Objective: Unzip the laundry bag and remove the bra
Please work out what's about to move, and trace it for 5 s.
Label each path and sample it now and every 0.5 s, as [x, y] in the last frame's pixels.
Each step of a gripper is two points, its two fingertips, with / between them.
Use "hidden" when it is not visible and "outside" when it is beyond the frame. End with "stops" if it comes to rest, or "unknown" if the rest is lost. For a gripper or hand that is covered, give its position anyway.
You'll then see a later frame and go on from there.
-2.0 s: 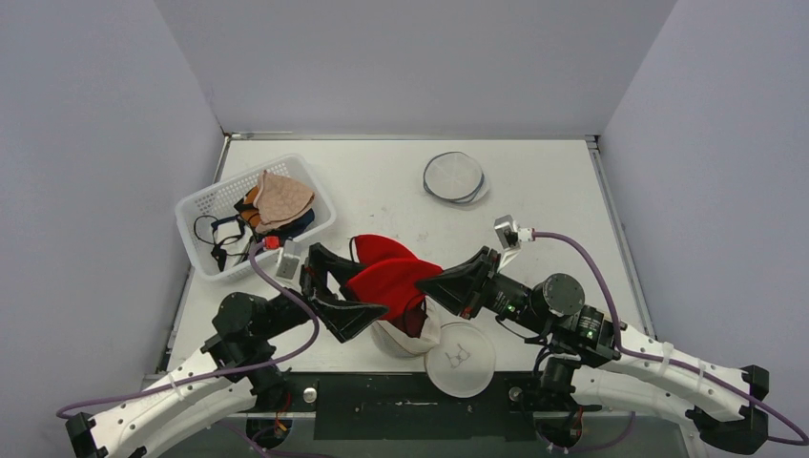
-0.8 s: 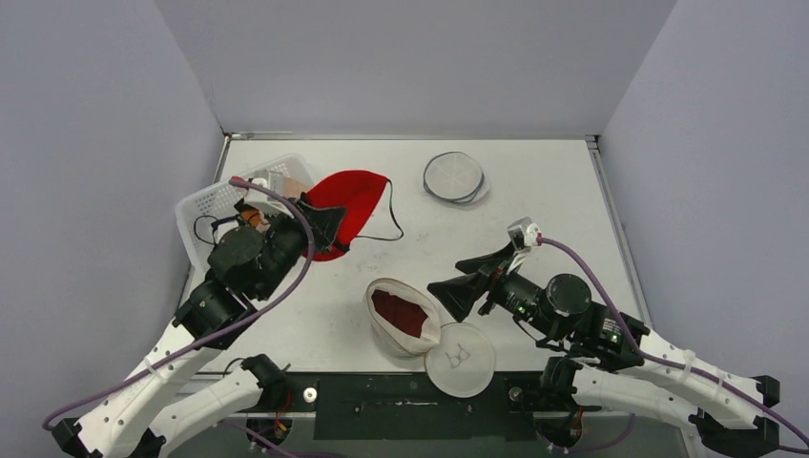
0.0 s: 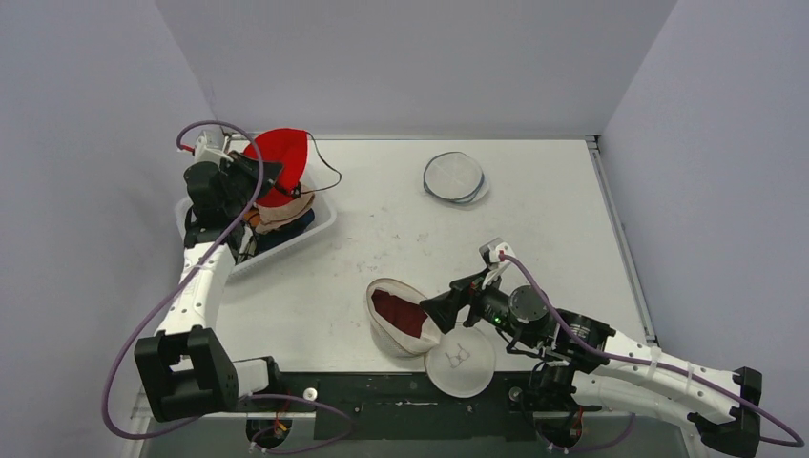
bright red bra: [278, 166] [282, 205] [282, 215] [280, 216] [279, 216] [279, 215] [272, 203] [277, 188] [284, 191] [288, 200] [282, 211]
robot's left gripper: [279, 165]/[280, 164] [285, 210]/[286, 208] [268, 234]/[283, 213] [258, 241]/[273, 215] [255, 251]/[266, 224] [259, 242]/[264, 228] [254, 220]/[254, 217] [259, 187]/[259, 185] [265, 213]/[267, 203] [255, 201]/[259, 192] [281, 219]/[282, 216]

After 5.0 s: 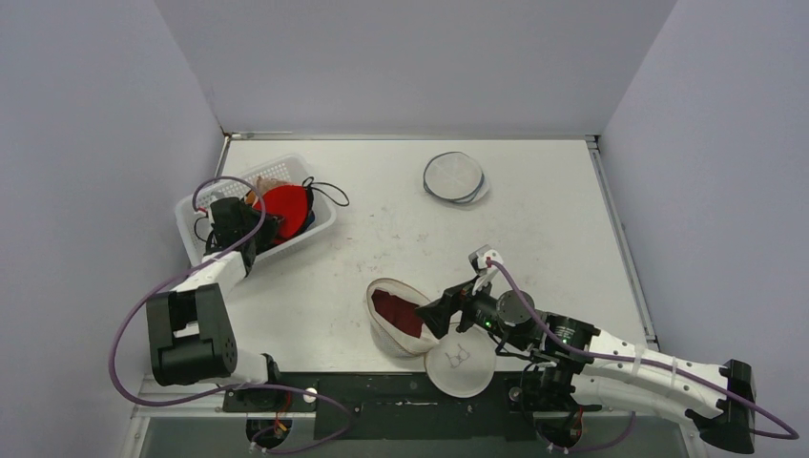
robot's left gripper: [280, 220]/[282, 217] [287, 208]/[296, 197] [370, 304]/[389, 302] [367, 314]/[376, 313] [365, 314]/[380, 312] [378, 321]/[392, 319] [381, 324]/[382, 324] [377, 325]/[378, 325] [380, 325]/[381, 325] stops
robot's right gripper: [415, 310]/[444, 291] [414, 310]/[444, 294] [421, 317]/[446, 307] [448, 320]/[458, 318] [423, 315]/[446, 307] [406, 342]/[416, 335] [402, 349]/[419, 335] [410, 324]/[432, 314] [392, 339]/[416, 322] [404, 328]/[436, 316] [412, 327]/[445, 316]

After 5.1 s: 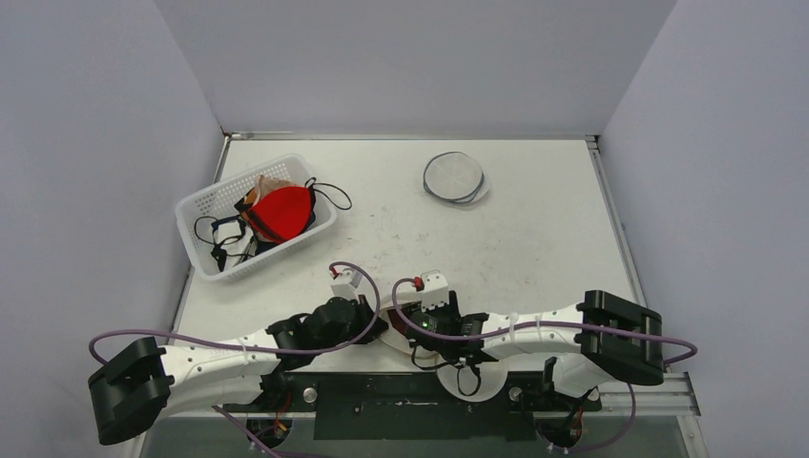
maroon bra: [407, 324] [408, 325] [414, 319] [416, 314] [415, 309] [415, 301] [418, 285] [420, 269] [419, 284] [419, 298] [418, 309]
round mesh laundry bag with beige trim: [441, 347] [441, 347] [437, 351] [428, 352] [423, 346] [425, 335] [429, 320] [432, 306] [430, 319] [428, 332] [427, 338]
robot's left gripper: [385, 324]/[387, 324] [384, 325]/[386, 325] [384, 292]/[386, 292] [395, 287]/[396, 287] [390, 270]/[392, 270] [395, 268]/[397, 268] [391, 285]/[393, 285] [386, 283]/[392, 283] [358, 274]/[387, 273] [385, 260]/[409, 275] [404, 276]/[418, 300]
robot's right gripper: [413, 325]/[439, 317] [422, 322]/[427, 320] [421, 334]/[425, 329] [412, 339]/[416, 333] [404, 339]/[408, 334] [428, 310]/[433, 306] [434, 280]/[439, 279] [434, 277]/[438, 276] [434, 288]/[437, 287] [433, 295]/[436, 293] [432, 306]/[434, 303]

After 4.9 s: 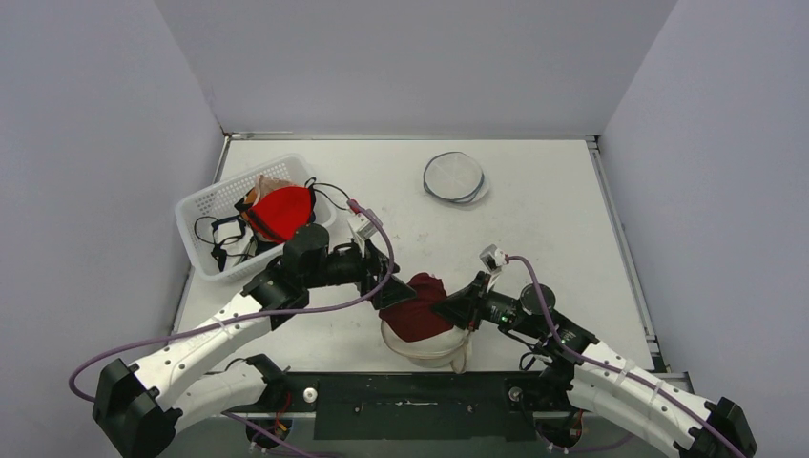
maroon bra: [417, 309] [419, 308] [421, 300] [400, 263] [261, 191] [235, 197] [232, 214] [227, 228] stops
round mesh laundry bag with beige trim: [427, 338] [434, 340] [470, 345] stops
robot's left gripper: [400, 268]/[416, 292] [416, 297]/[420, 305] [416, 287]/[417, 289] [385, 252]/[387, 253] [231, 186]/[233, 184] [222, 201]/[224, 199] [219, 224]/[220, 222] [201, 242]/[215, 214] [209, 222]/[217, 208] [318, 214]/[331, 207] [395, 282]/[425, 291]
robot's right gripper: [432, 305]/[434, 302] [432, 307]/[434, 303] [436, 302]/[461, 286] [459, 290]/[487, 281] [454, 291]/[481, 282] [451, 302]/[476, 289] [452, 305]/[476, 292] [450, 306]/[475, 293] [449, 306]/[472, 293] [457, 289]/[485, 281] [476, 277]/[510, 282]

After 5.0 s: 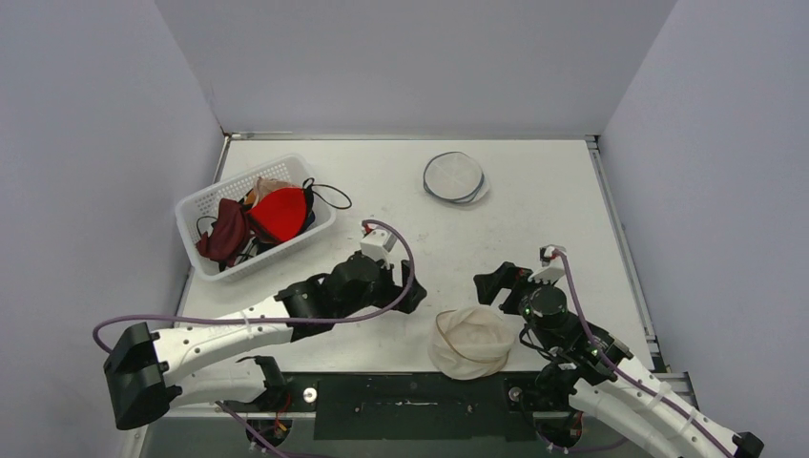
round mesh laundry bag with beige trim: [474, 343] [474, 343] [447, 330] [388, 303] [383, 297] [415, 303] [429, 305] [429, 302] [429, 299] [429, 291] [431, 257]
robot's left gripper: [394, 282]/[424, 291] [421, 309]/[446, 320] [436, 316]/[438, 316] [389, 270]/[391, 270] [397, 234]/[399, 234] [394, 258]/[396, 258] [376, 287]/[378, 287] [375, 281]/[377, 281] [376, 282]/[378, 282] [378, 282]/[380, 282] [387, 245]/[389, 246]
robot's right gripper: [475, 277]/[510, 282] [474, 287]/[507, 293] [469, 289]/[502, 295] [453, 292]/[485, 295] [444, 290]/[473, 290] [482, 264]/[515, 270] [465, 294]/[500, 299] [490, 297]/[521, 310] [492, 293]/[503, 297] [489, 279]/[494, 280] [474, 230]/[479, 229]

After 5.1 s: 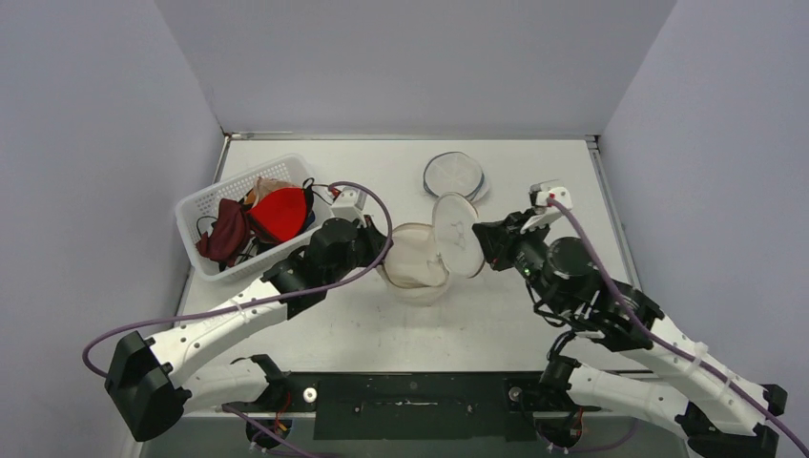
round mesh laundry bag with beige trim: [431, 252] [437, 264] [442, 253] [444, 248] [438, 270] [427, 278] [408, 286] [400, 288] [397, 292] [397, 299] [397, 301]
robot's left gripper: [389, 240]/[391, 240] [393, 255]/[395, 255] [406, 250]/[407, 250] [403, 256]/[405, 256] [401, 254]/[412, 254] [391, 258]/[406, 256] [371, 272]/[388, 270] [352, 287]/[369, 285] [368, 290]/[370, 290] [363, 295]/[365, 295] [359, 297]/[361, 296]
robot's right gripper: [475, 225]/[479, 224] [483, 230]/[487, 229] [497, 223]/[502, 223] [498, 236]/[502, 235] [491, 241]/[496, 241] [467, 248]/[471, 247] [442, 258]/[447, 256] [435, 259]/[439, 258] [418, 267]/[422, 266] [382, 291]/[405, 276] [427, 280]/[455, 275]

